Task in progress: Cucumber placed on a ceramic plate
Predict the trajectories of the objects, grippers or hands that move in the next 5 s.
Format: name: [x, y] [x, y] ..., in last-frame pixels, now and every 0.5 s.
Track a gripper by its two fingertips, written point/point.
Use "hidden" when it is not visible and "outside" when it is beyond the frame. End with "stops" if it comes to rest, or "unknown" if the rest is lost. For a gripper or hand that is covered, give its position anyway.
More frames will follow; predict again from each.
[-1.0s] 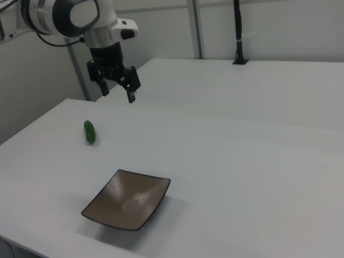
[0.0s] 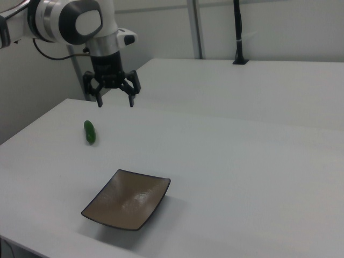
green cucumber: [90, 132] [90, 132] [90, 132] [90, 132] [90, 132] [90, 132] [89, 128] [88, 123] [90, 106] [93, 90] [104, 122]
gripper: [131, 106]/[103, 106] [109, 100]/[83, 102] [98, 100]/[76, 102] [99, 113]/[78, 117] [100, 127]/[80, 130] [99, 131]/[80, 135] [95, 134]/[87, 136] [95, 130]/[87, 131] [96, 102]/[87, 103] [99, 93]/[90, 93] [102, 120]/[93, 120]

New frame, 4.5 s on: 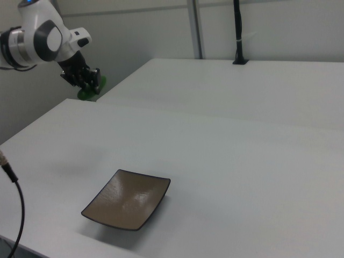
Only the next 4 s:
green cucumber: [92, 88] [103, 121] [115, 153] [123, 180] [125, 193] [125, 200] [125, 203] stops
gripper: [99, 93]/[90, 93] [101, 118]/[92, 118] [116, 161]/[106, 160] [131, 188]/[121, 186] [130, 197]/[120, 195] [131, 198]/[110, 193] [130, 145]/[108, 142] [111, 94]/[89, 92] [116, 105]/[93, 102]

